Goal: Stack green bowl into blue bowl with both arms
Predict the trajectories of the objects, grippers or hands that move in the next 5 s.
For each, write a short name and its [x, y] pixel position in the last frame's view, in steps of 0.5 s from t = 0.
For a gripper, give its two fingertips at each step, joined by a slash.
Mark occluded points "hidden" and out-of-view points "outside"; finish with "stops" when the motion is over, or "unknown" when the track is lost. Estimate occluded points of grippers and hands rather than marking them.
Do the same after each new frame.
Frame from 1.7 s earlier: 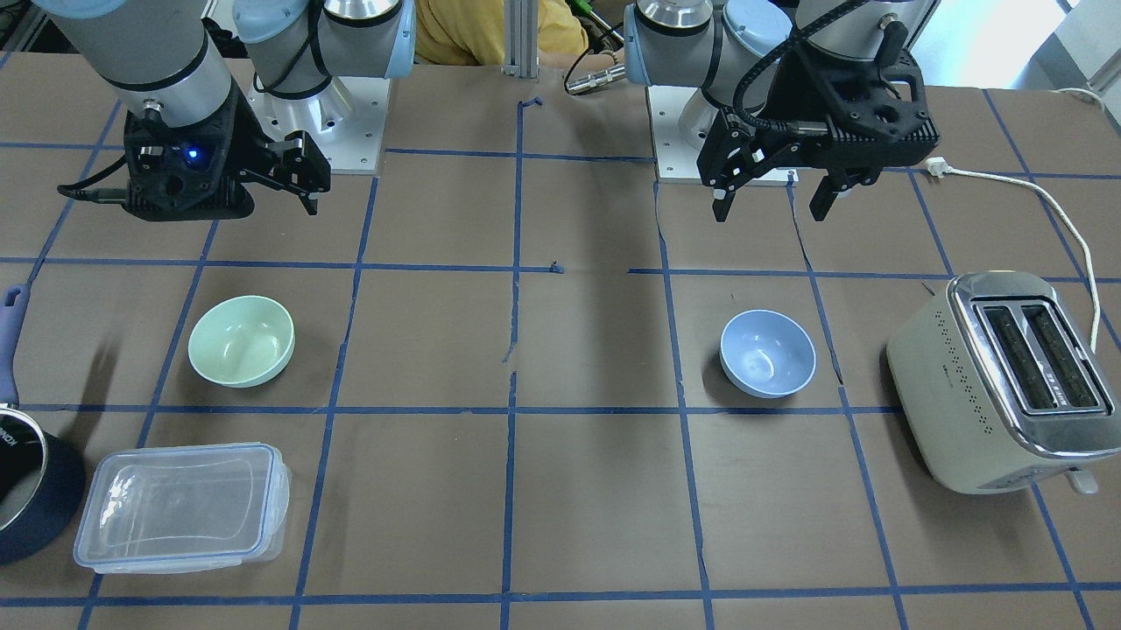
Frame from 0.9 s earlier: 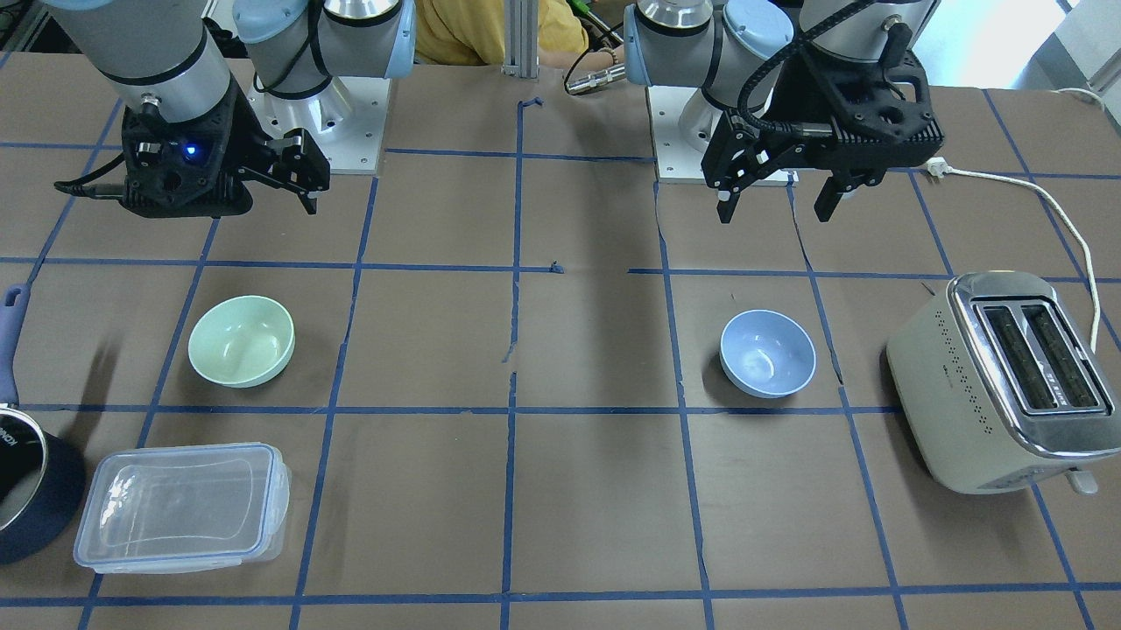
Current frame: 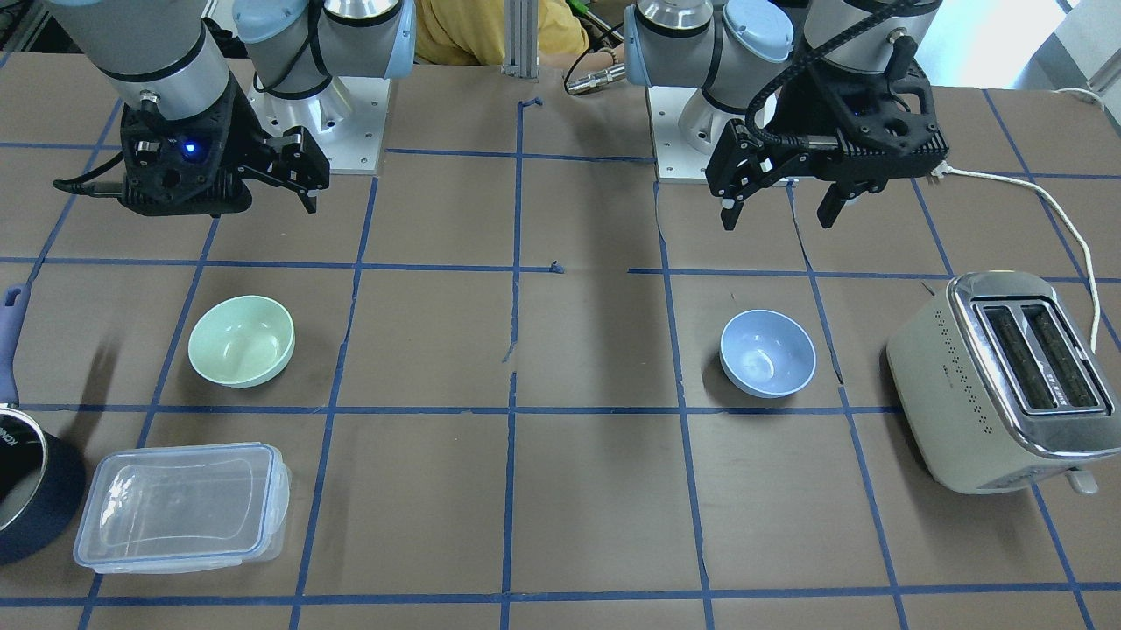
robot's left gripper: [822, 215]/[735, 220] [821, 218]/[734, 223] [822, 219]/[734, 223] [822, 223]/[733, 222] [823, 227]/[733, 223] [824, 238]/[736, 230] [808, 295]/[733, 288] [776, 312]/[713, 314] [753, 336]/[702, 338] [725, 341]/[719, 341] [692, 335]/[689, 335]
robot's right gripper: [313, 203]/[226, 206] [311, 203]/[224, 206] [311, 203]/[223, 206] [311, 203]/[223, 206] [311, 203]/[223, 206] [311, 203]/[224, 206] [310, 203]/[224, 205] [303, 218]/[218, 219] [299, 291]/[221, 294] [299, 327]/[226, 338] [309, 342]/[241, 356]

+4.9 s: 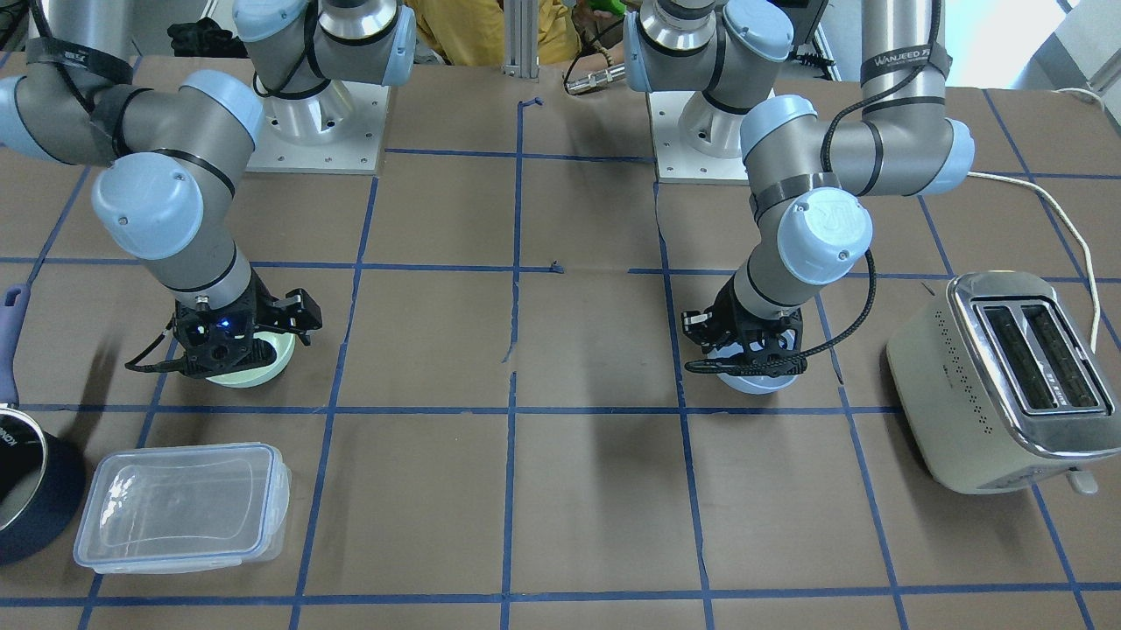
green bowl: [242, 341] [227, 349] [212, 357] [193, 364] [139, 367] [190, 369] [249, 370] [308, 371] [384, 366] [444, 362] [467, 359]
blue bowl: [757, 350] [680, 356] [602, 362] [531, 370] [514, 396] stops
robot's left gripper: [702, 338]/[698, 338] [590, 315]/[588, 315] [520, 337]/[517, 337] [484, 362]/[481, 363] [480, 370]/[475, 370] [503, 366]/[455, 366] [633, 306]/[567, 297] [742, 240]/[669, 232] [792, 248]/[708, 247] [800, 248]/[717, 247] [801, 248]/[718, 248]
robot's right gripper: [308, 340]/[239, 354] [314, 346]/[250, 360] [268, 351]/[247, 355] [247, 349]/[244, 349] [205, 347]/[201, 347] [207, 346]/[203, 346] [267, 355]/[263, 355] [378, 363]/[375, 362] [466, 372]/[463, 371] [523, 372]/[520, 370] [547, 366]/[544, 365]

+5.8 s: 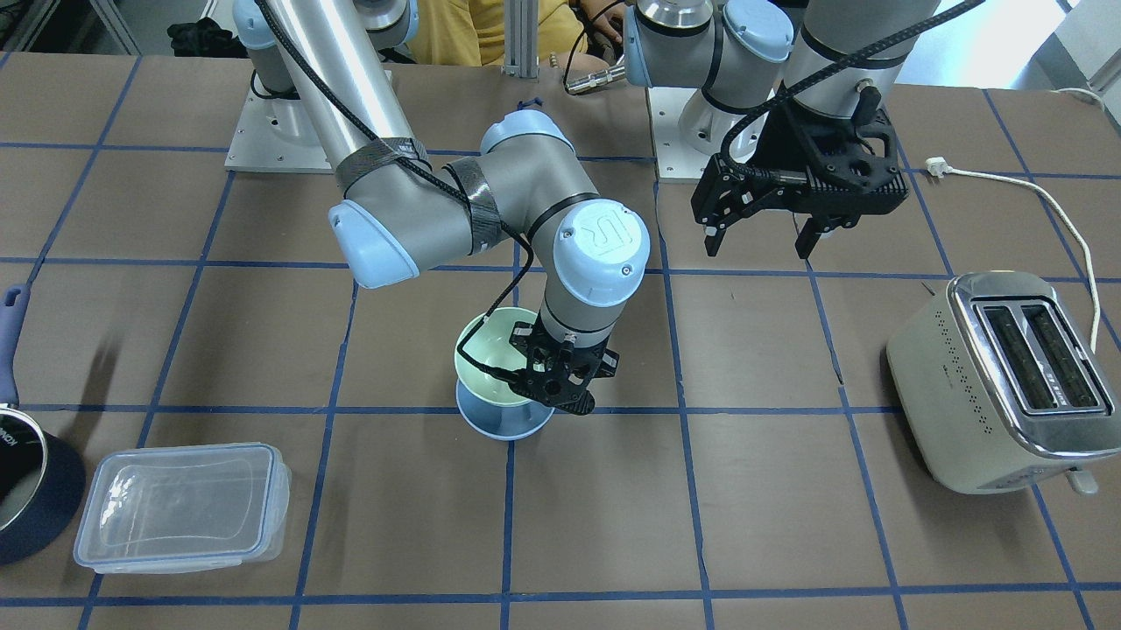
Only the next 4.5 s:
green bowl: [504, 355] [506, 372] [508, 385] stops
robot's right gripper: [558, 372]/[554, 371] [584, 389]/[542, 377] [552, 377]/[481, 357] [458, 323]/[374, 313] [363, 235]/[273, 241] [318, 178]/[229, 183] [303, 172]/[215, 173] stops

